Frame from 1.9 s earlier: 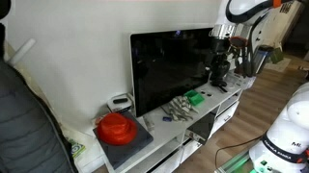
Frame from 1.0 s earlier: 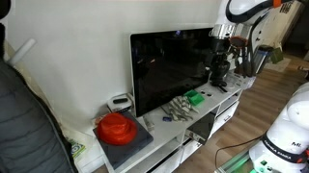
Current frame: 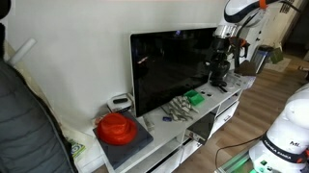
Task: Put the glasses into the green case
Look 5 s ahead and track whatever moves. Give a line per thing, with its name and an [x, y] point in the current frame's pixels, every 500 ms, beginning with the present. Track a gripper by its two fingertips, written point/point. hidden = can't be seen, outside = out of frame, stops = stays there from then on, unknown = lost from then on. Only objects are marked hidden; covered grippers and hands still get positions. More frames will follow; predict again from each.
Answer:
gripper: [215, 69]/[207, 69] [217, 69]/[211, 69] [215, 72]/[209, 72] [219, 77]/[212, 78] [220, 79]/[213, 80] [218, 80]/[211, 81] [218, 84]/[211, 85] [217, 86]/[209, 86] [215, 89]/[208, 88] [213, 90]/[207, 89] [210, 90]/[207, 89]

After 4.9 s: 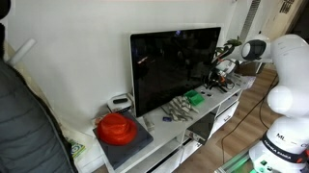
white-framed sunglasses: [206, 94] [210, 90] [213, 89] [214, 88] [212, 88] [209, 89] [200, 90] [195, 91] [193, 94] stops
gripper: [210, 90]/[207, 89] [208, 90]/[208, 90] [211, 87]/[211, 87] [217, 88]/[217, 88] [217, 88]/[217, 88] [217, 89]/[217, 89] [208, 90]/[208, 90] [203, 92]/[203, 92] [201, 95]/[201, 95] stops

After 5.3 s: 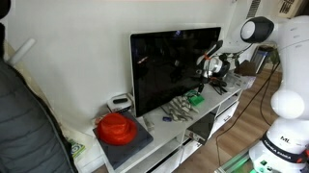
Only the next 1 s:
gripper: [198, 95]/[198, 96] [203, 91]/[203, 93] [212, 86]/[211, 88]

